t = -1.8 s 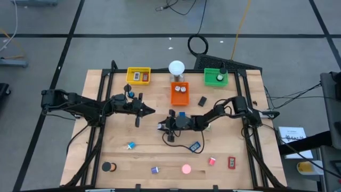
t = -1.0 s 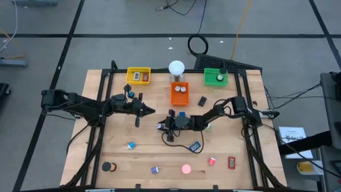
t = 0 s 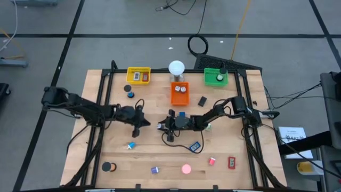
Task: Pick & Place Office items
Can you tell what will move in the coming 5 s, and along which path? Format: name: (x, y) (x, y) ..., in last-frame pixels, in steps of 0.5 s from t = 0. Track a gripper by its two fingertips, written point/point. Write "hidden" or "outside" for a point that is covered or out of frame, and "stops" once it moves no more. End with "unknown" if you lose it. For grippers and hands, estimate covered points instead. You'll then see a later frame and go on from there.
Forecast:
small white and purple stamp: (160, 126) (161, 126) (162, 125) (162, 126) (162, 126) (162, 126) hidden hidden hidden hidden (177, 94)
robot's left gripper: (151, 124)/(151, 125) (156, 125)/(156, 126) (160, 126)/(160, 127) (158, 123)/(158, 124) (158, 120)/(159, 126) (164, 120)/(164, 129) (165, 122)/(164, 129) (165, 121)/(165, 125) (175, 97)/(175, 101) (179, 93)/(179, 97) (177, 92)/(178, 96)
robot's right gripper: (158, 128)/(158, 123) (158, 128)/(158, 123) (158, 129)/(159, 122) (162, 132)/(163, 123) (176, 132)/(176, 127) (183, 130)/(183, 129) stops

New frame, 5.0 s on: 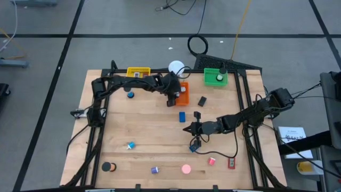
blue bottle with black cap: (129, 91) (129, 91) (129, 91) (129, 91) (129, 91) (129, 91) hidden hidden hidden hidden (140, 102)
robot's left gripper: (177, 92)/(178, 96) (177, 91)/(178, 97) (176, 87)/(177, 94) (168, 92)/(168, 96) (161, 101)/(161, 104) (156, 114)/(156, 117) (149, 104)/(150, 106) (130, 93)/(132, 94) (126, 85)/(132, 91) stops

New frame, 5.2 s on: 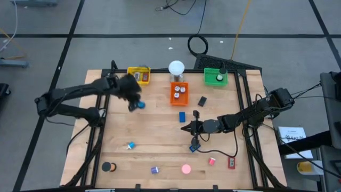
blue bottle with black cap: (140, 102) (154, 109) (168, 115) (173, 117) (173, 117) (173, 117) (173, 117) (173, 117) (173, 117) hidden hidden
robot's left gripper: (138, 95)/(140, 101) (164, 115)/(164, 122) (175, 112)/(174, 119) (175, 110)/(173, 120) (167, 107)/(166, 117) (160, 119)/(160, 122) (155, 117)/(155, 117) stops
robot's right gripper: (181, 129)/(181, 129) (181, 129)/(181, 129) (181, 129)/(181, 129) (181, 129)/(181, 129) (181, 129)/(181, 129) (180, 127)/(180, 126) (176, 116)/(178, 110) (171, 119)/(175, 108) (169, 118)/(172, 109) (173, 114)/(175, 107) (204, 76)/(210, 72)

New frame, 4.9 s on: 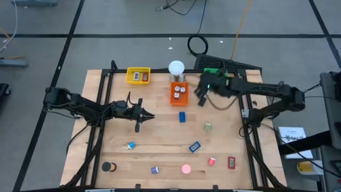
robot's right gripper: (199, 81)/(205, 77) (209, 67)/(214, 64) (208, 69)/(213, 66) (209, 71)/(215, 67) (209, 69)/(214, 66) (209, 67)/(217, 63) (209, 73)/(210, 72) (203, 94)/(203, 93) (199, 93)/(199, 92) (199, 93)/(199, 93) (204, 96)/(204, 96)

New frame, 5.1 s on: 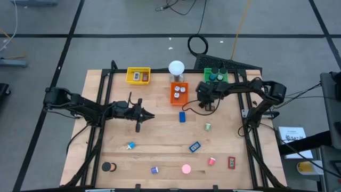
black rectangular eraser: (203, 103) (200, 105) (200, 105) (200, 105) (199, 106) (190, 111) (185, 115) (182, 116) (175, 113) (163, 106) (152, 100)
robot's left gripper: (155, 116)/(155, 117) (155, 118)/(155, 119) (155, 118)/(154, 119) (155, 118)/(154, 119) (155, 118)/(154, 119) (157, 116)/(157, 118) (173, 114)/(174, 124) (178, 110)/(180, 121) (179, 113)/(180, 120) (179, 112)/(180, 118) (159, 100)/(160, 106)
robot's right gripper: (206, 98)/(206, 97) (202, 105)/(202, 103) (202, 107)/(203, 98) (202, 107)/(203, 100) (202, 107)/(202, 102) (193, 113)/(194, 108) (185, 118)/(186, 112) (183, 118)/(184, 113) (182, 120)/(183, 114) (182, 120)/(182, 113) (182, 118)/(183, 109)

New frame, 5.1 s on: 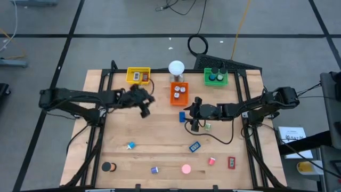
black rectangular eraser: (150, 99) hidden hidden hidden hidden (139, 78) (139, 78) (140, 78) (140, 79) (141, 81) hidden
robot's left gripper: (151, 97)/(153, 102) (133, 77)/(137, 80) (135, 73)/(139, 75) (134, 76)/(138, 77) (134, 78)/(139, 79) (133, 79)/(138, 81) (132, 72)/(138, 75) (144, 77)/(145, 78) (145, 83)/(145, 83) (148, 86)/(148, 86) (153, 87)/(153, 87)

